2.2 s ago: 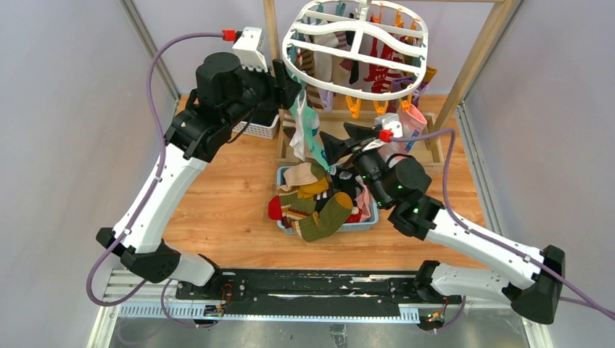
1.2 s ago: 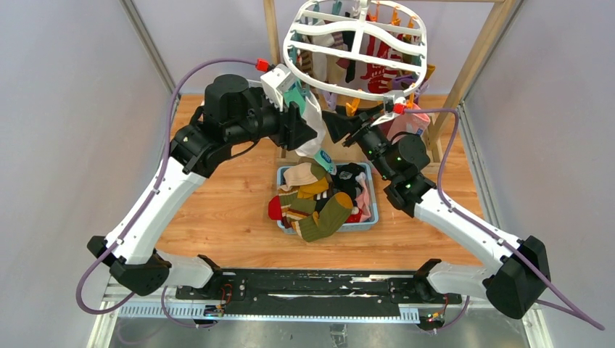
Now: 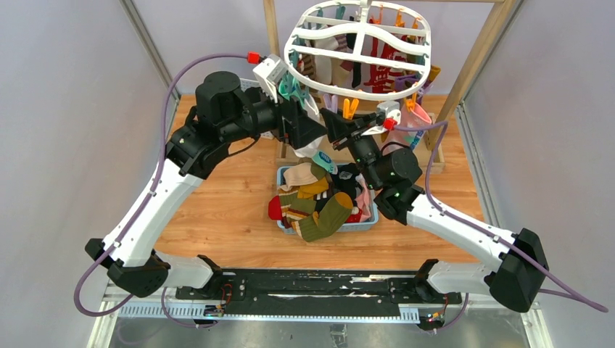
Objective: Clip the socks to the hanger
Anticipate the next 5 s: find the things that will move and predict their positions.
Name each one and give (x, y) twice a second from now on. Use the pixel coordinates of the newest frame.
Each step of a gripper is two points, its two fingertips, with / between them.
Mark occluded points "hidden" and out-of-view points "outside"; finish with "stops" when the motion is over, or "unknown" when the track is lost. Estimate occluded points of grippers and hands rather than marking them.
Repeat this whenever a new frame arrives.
olive sock with mustard toe: (318, 215) (318, 215) (318, 215) (318, 215) (318, 215) (318, 215) (318, 215) (318, 215) (323, 212) (331, 205) (334, 201)
robot's left gripper: (309, 114)/(328, 129) (318, 97)/(335, 104) (312, 94)/(328, 98) (310, 97)/(325, 99) (317, 92)/(327, 92) (314, 90)/(317, 90) (308, 87)/(311, 88) stops
robot's right gripper: (322, 108)/(326, 106) (312, 104)/(316, 102) (310, 104)/(314, 103) (309, 103)/(314, 102) (306, 103)/(311, 102) (301, 122)/(320, 112) (302, 183)/(317, 169) (289, 235)/(296, 215) (296, 223)/(296, 222) (321, 191)/(322, 190) (339, 185)/(351, 176)

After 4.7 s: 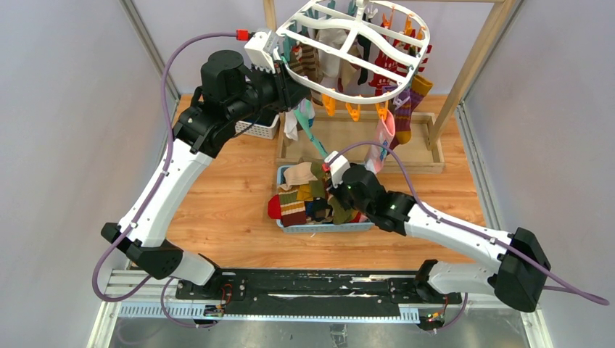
olive sock with mustard toe: (334, 201) (334, 201) (333, 201) (332, 201) (332, 200) (329, 194) (324, 178) (318, 170) (314, 167) (312, 164) (311, 161)
robot's right gripper: (333, 190)/(338, 186) (335, 176)/(349, 165) (314, 203)/(323, 188) (317, 196)/(322, 188) (321, 189)/(323, 187) (315, 171)/(316, 169) (307, 140)/(309, 139) (300, 130)/(302, 129) (296, 127)/(298, 127) (293, 123)/(294, 122) (294, 121)/(296, 120)

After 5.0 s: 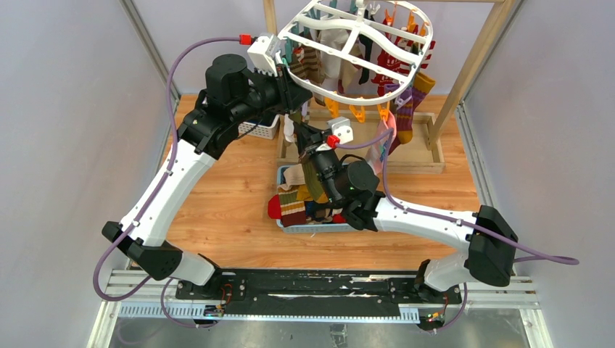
olive sock with mustard toe: (311, 162) (313, 158) (319, 155) (321, 153) (320, 153) (320, 153) (321, 152) (320, 151) (316, 150) stops
robot's left gripper: (309, 93)/(312, 93) (307, 92)/(313, 94) (300, 94)/(316, 98) (293, 96)/(309, 100) (303, 125)/(317, 133) (304, 131)/(317, 139) (304, 132)/(316, 139) (305, 130)/(316, 136) (307, 132)/(318, 138) (295, 140)/(306, 144) (291, 130)/(302, 134)
robot's right gripper: (294, 121)/(296, 120) (295, 116)/(297, 115) (294, 116)/(307, 112) (327, 139)/(345, 131) (338, 138)/(353, 130) (328, 122)/(339, 116) (335, 113)/(341, 110) (336, 107)/(340, 105) (321, 107)/(325, 105) (312, 104)/(315, 102) (313, 107)/(317, 105)

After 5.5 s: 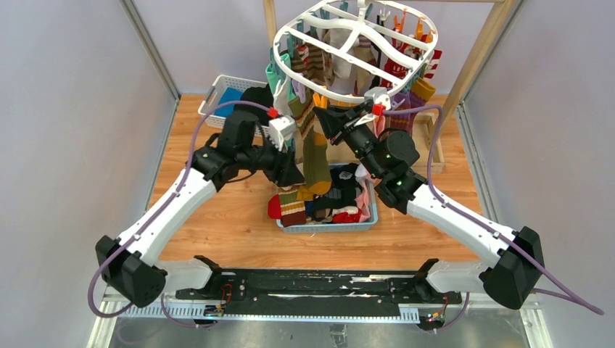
olive sock with mustard toe: (313, 148) (311, 143) (304, 135) (297, 128) (295, 132) stops
robot's left gripper: (297, 170)/(306, 180) (308, 167)/(317, 184) (284, 130)/(299, 145) (273, 128)/(290, 143) (286, 169)/(299, 194) (290, 106)/(312, 121) (298, 97)/(319, 101) (306, 98)/(322, 100) (309, 94)/(322, 95) (311, 95)/(318, 95) (309, 95)/(315, 97)
robot's right gripper: (314, 107)/(318, 105) (314, 108)/(318, 106) (315, 108)/(319, 106) (315, 108)/(319, 106) (315, 109)/(319, 107) (312, 109)/(316, 107) (309, 108)/(313, 106) (306, 105)/(310, 103) (305, 104)/(309, 103) (303, 104)/(306, 102) (299, 134)/(311, 126)

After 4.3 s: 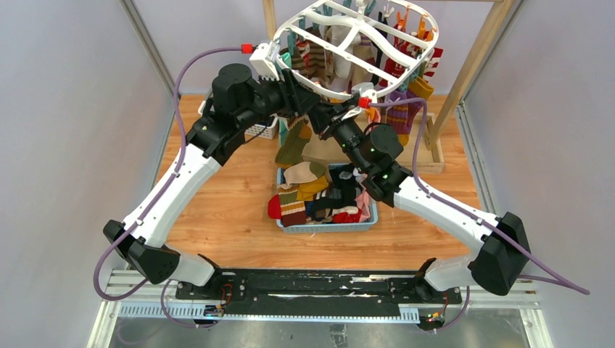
robot's right gripper: (303, 103)/(307, 102) (295, 118)/(306, 111) (303, 167)/(314, 156) (284, 203)/(291, 189) (280, 200)/(283, 185) (294, 232)/(294, 221) (290, 229)/(290, 222) (285, 226)/(285, 218) (284, 219)/(284, 217) (280, 220)/(281, 211) (297, 205)/(299, 195)

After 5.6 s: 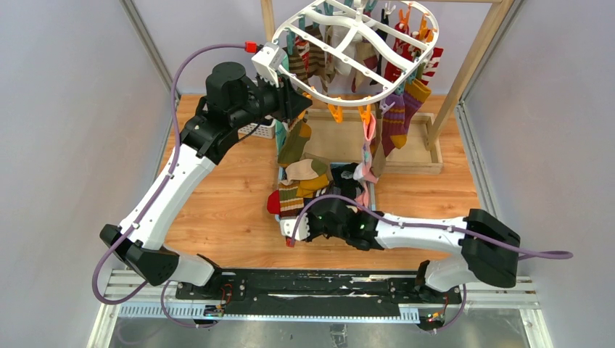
robot's right gripper: (305, 217)/(304, 207) (295, 209)/(295, 208) (297, 203)/(297, 202) (336, 164)/(337, 163) (353, 161)/(354, 160) (361, 173)/(362, 173) (320, 189)/(321, 189) (323, 173)/(324, 173) (306, 189)/(314, 186) (313, 188)/(323, 183) (316, 181)/(328, 174)

